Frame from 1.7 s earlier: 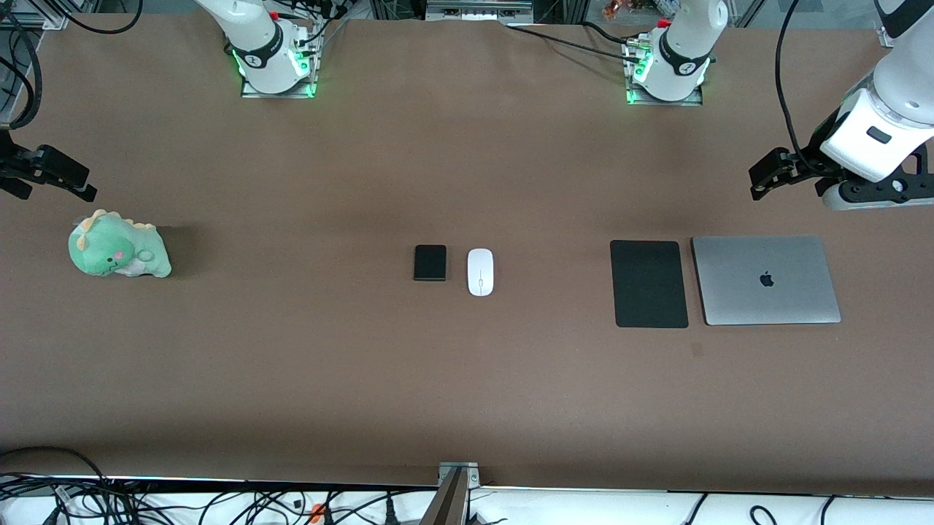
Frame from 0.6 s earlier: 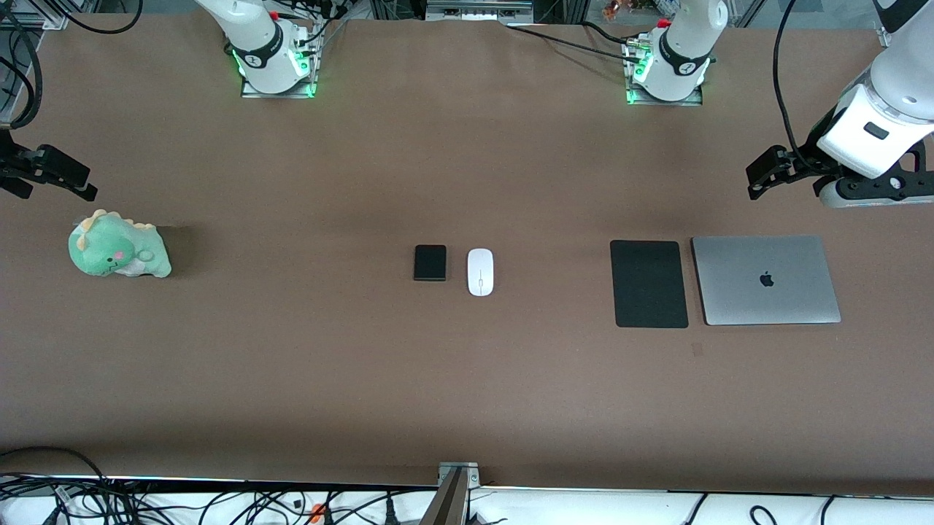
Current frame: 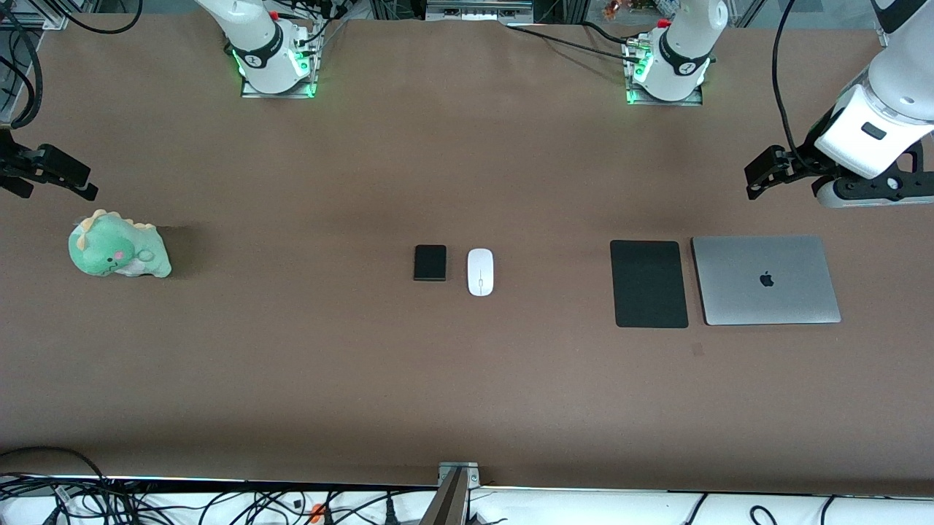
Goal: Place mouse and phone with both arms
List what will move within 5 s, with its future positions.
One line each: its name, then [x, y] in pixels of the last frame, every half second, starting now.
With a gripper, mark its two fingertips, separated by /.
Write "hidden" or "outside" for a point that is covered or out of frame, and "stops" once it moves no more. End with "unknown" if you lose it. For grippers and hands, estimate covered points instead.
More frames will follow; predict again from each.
robot's left gripper: [751, 194]/[811, 191] [739, 192]/[800, 190] [739, 194]/[800, 193] [723, 196]/[783, 197] [696, 204]/[753, 207] [641, 204]/[691, 206] [540, 249]/[583, 246] [493, 267]/[532, 261] [472, 259]/[509, 256] [462, 256]/[498, 254] [464, 263]/[501, 262]
robot's right gripper: [34, 193]/[92, 196] [34, 193]/[92, 196] [34, 193]/[93, 195] [36, 193]/[95, 195] [71, 201]/[125, 202] [104, 214]/[155, 214] [114, 218]/[163, 219] [126, 221]/[174, 222] stops

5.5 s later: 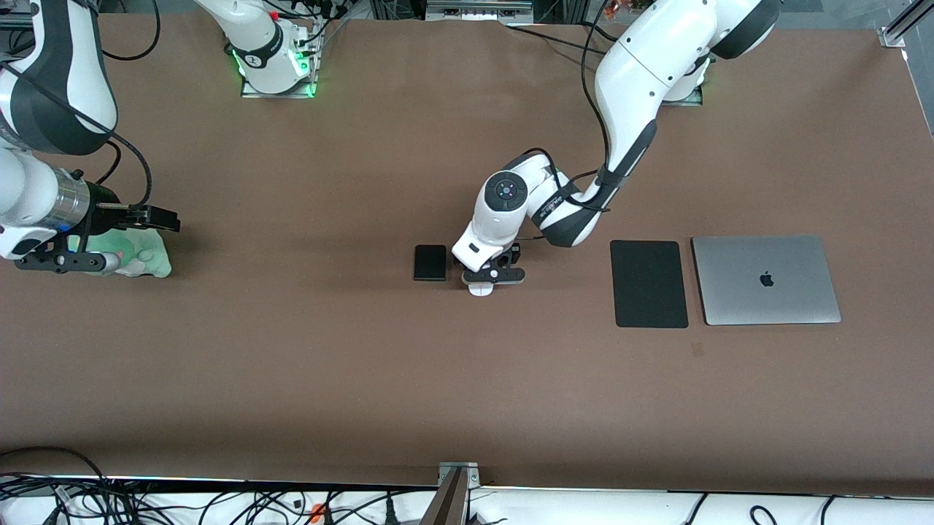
white computer mouse: [480, 271] [496, 289] [528, 300] [587, 297] [630, 288] [645, 285] stops
robot's left gripper: [464, 265]/[497, 264] [471, 271]/[495, 270] [512, 299]/[537, 298] [573, 287]/[598, 286] [621, 277]/[644, 276] [634, 277]/[658, 278] [637, 282]/[674, 282] [664, 297]/[704, 295] [689, 261]/[737, 257] [728, 229]/[785, 228] [782, 196]/[847, 201]
robot's right gripper: [128, 225]/[176, 226] [133, 225]/[181, 226] [134, 225]/[182, 226] [137, 225]/[185, 227] [223, 234]/[269, 241] [325, 261]/[367, 266] [386, 257]/[426, 257] [396, 264]/[434, 265] [408, 261]/[445, 263] [412, 265]/[448, 267] [413, 269]/[447, 269]

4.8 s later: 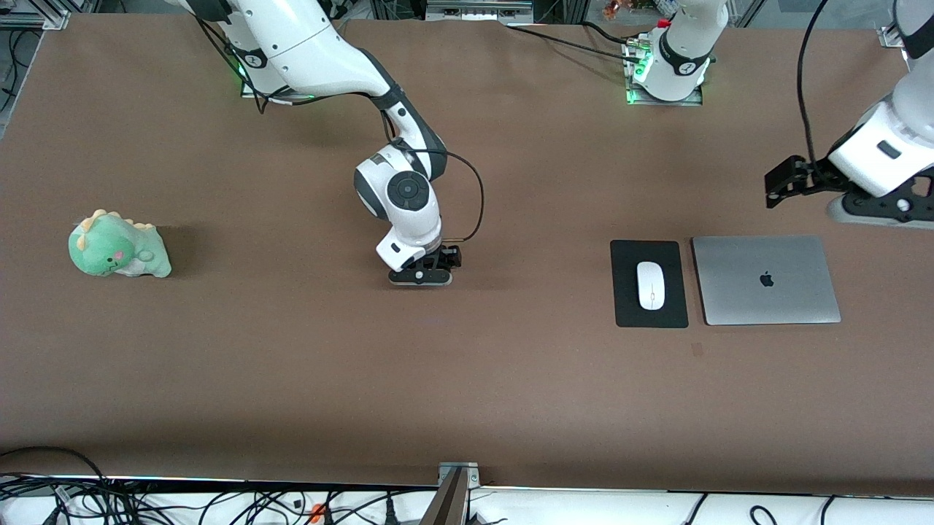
small black phone: [429, 262] [429, 262] [397, 278] [324, 289] [267, 266] [248, 257] [239, 255] stops
robot's right gripper: [412, 268]/[448, 268] [414, 269]/[445, 269] [380, 280]/[412, 279] [308, 297]/[341, 292] [242, 273]/[273, 270] [219, 260]/[250, 259] [216, 260]/[249, 259] [205, 257]/[243, 255] [162, 245]/[206, 244] [94, 208]/[148, 207] [36, 173]/[97, 174]

